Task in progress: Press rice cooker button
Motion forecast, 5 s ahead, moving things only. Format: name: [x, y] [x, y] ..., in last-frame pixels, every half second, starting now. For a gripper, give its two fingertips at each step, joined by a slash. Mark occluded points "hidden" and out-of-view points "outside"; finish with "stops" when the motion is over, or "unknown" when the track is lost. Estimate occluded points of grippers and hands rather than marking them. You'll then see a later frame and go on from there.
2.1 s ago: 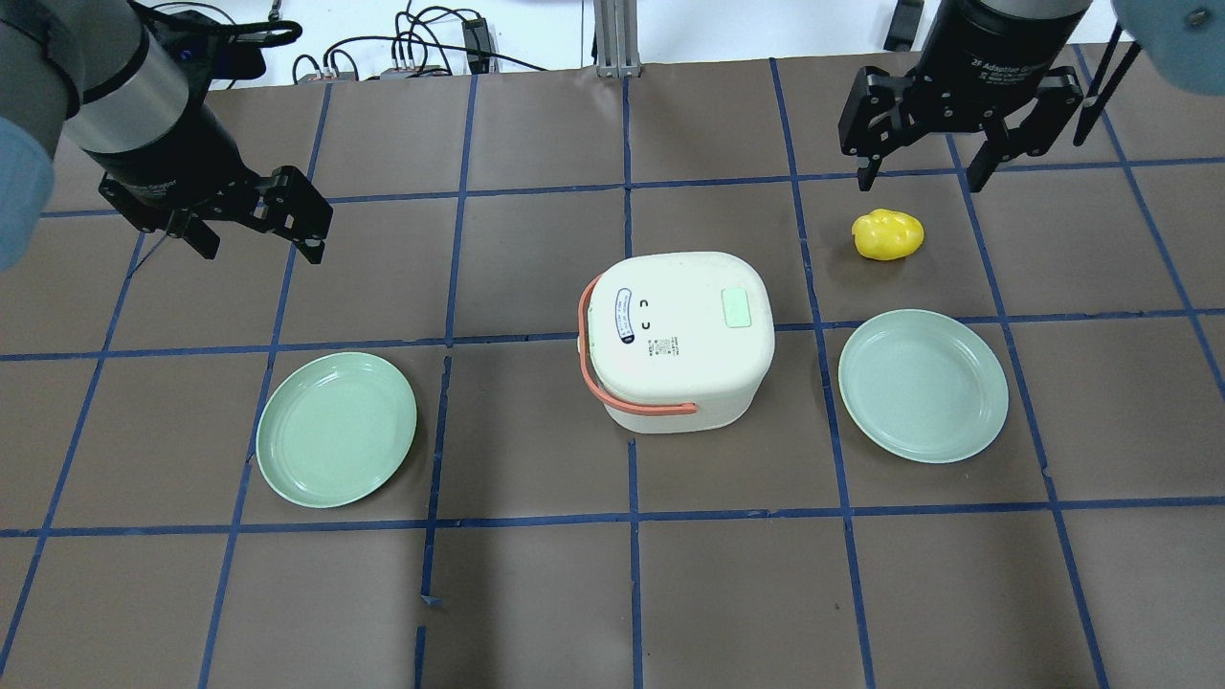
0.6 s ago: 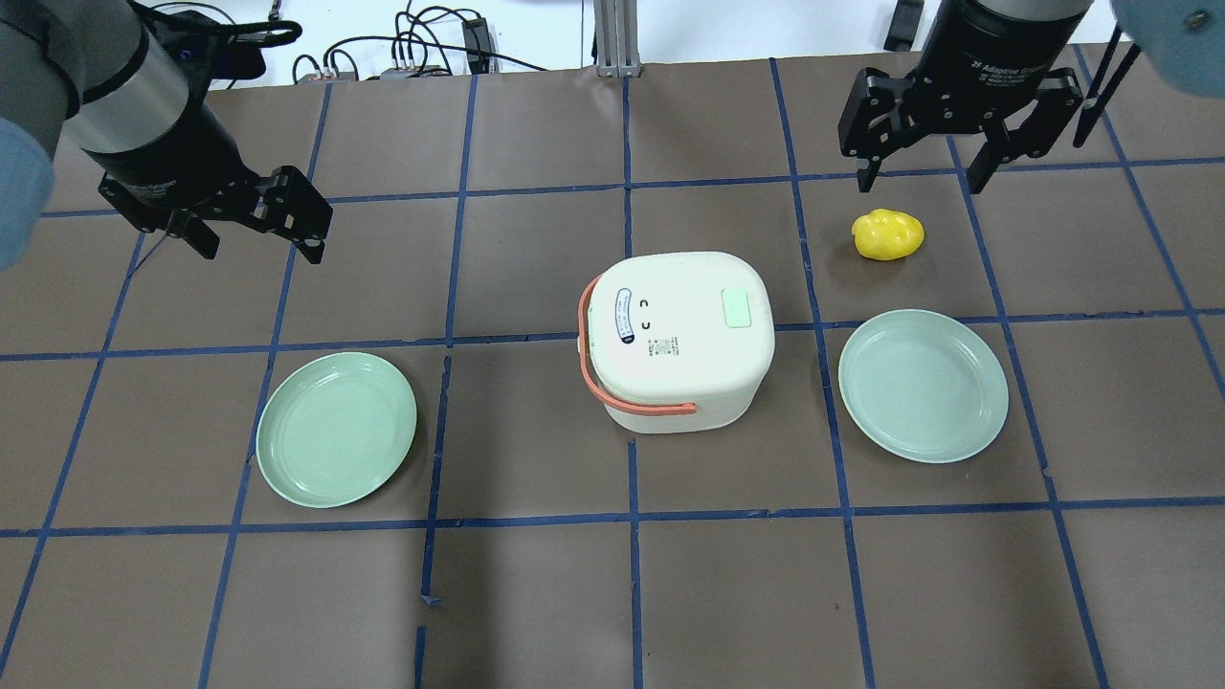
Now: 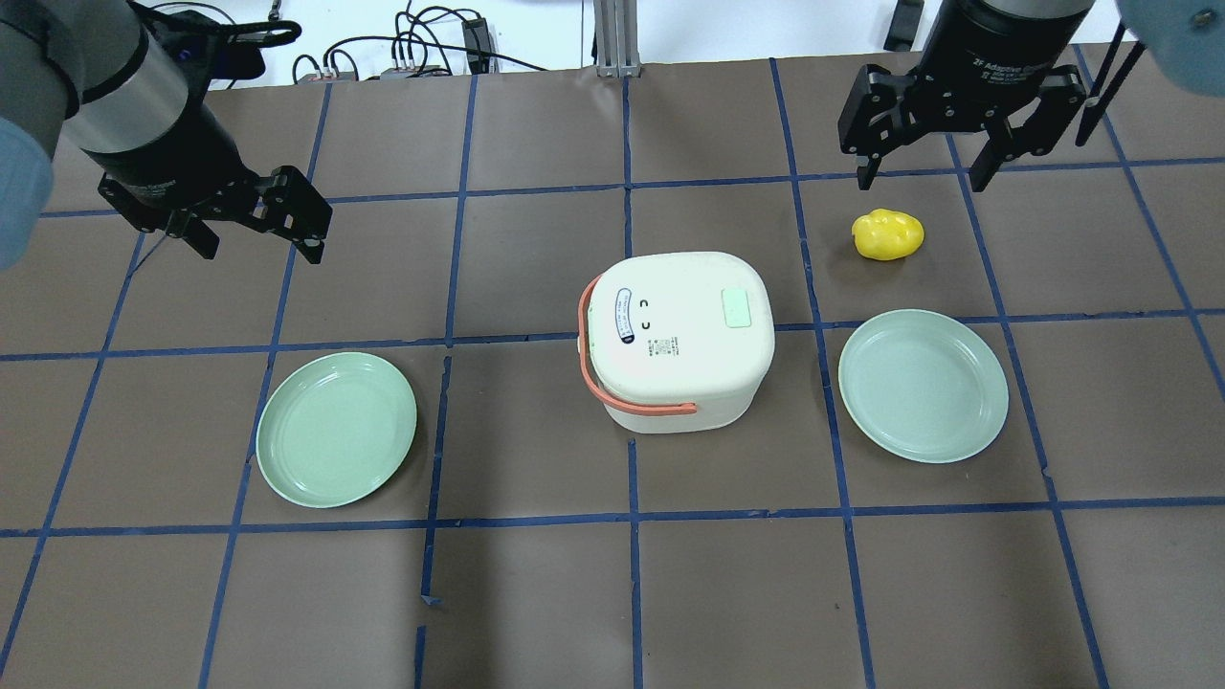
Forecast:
robot's right gripper: [866, 181]/[970, 183] [866, 176]/[969, 178] [878, 183]/[945, 185] [872, 193]/[877, 193] [785, 231]/[786, 231] [768, 238]/[769, 238] [761, 255]/[762, 255] [735, 271]/[736, 271] [730, 277]/[731, 277] [735, 287]/[735, 287] [734, 288]/[735, 288]

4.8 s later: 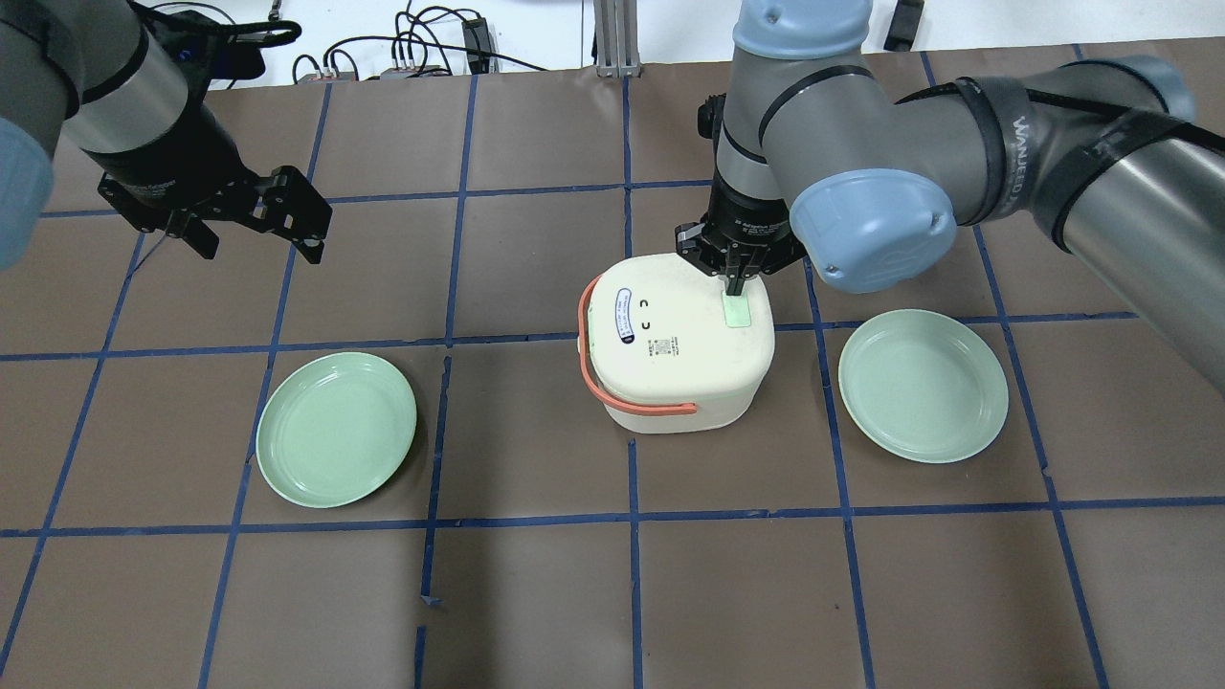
robot's right gripper: [734, 287]/[735, 287] [734, 292]/[735, 292] [733, 293]/[733, 293] [733, 293]/[733, 293] [737, 291]/[737, 291] [737, 291]/[738, 291] [737, 295]/[738, 295] [736, 299]/[737, 299] [737, 287]/[739, 287] [737, 280]/[739, 280] [744, 264]/[751, 264]

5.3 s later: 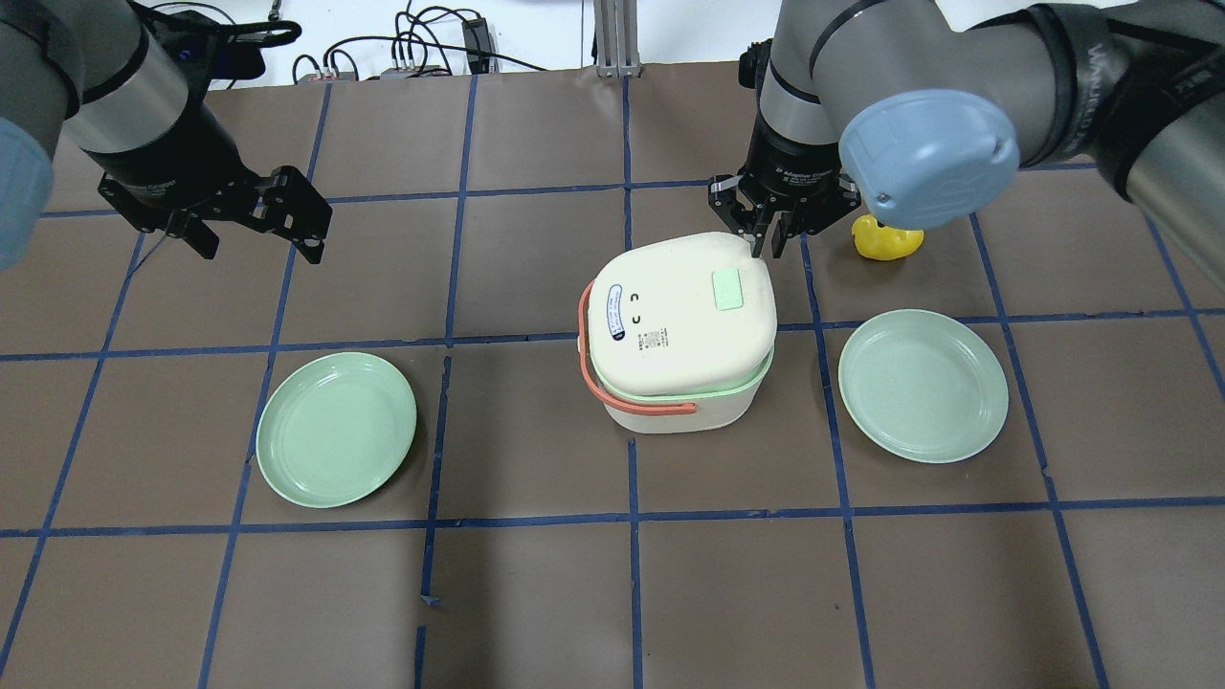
white rice cooker lid: [681, 314] [662, 295] [597, 283] stops
robot's right gripper: [757, 251]/[771, 251] [783, 203]/[818, 204] [838, 161]/[886, 160] [878, 145]/[955, 143] [870, 148]/[983, 146] [865, 152]/[978, 149] [869, 151]/[982, 148] [872, 149]/[986, 147] stops

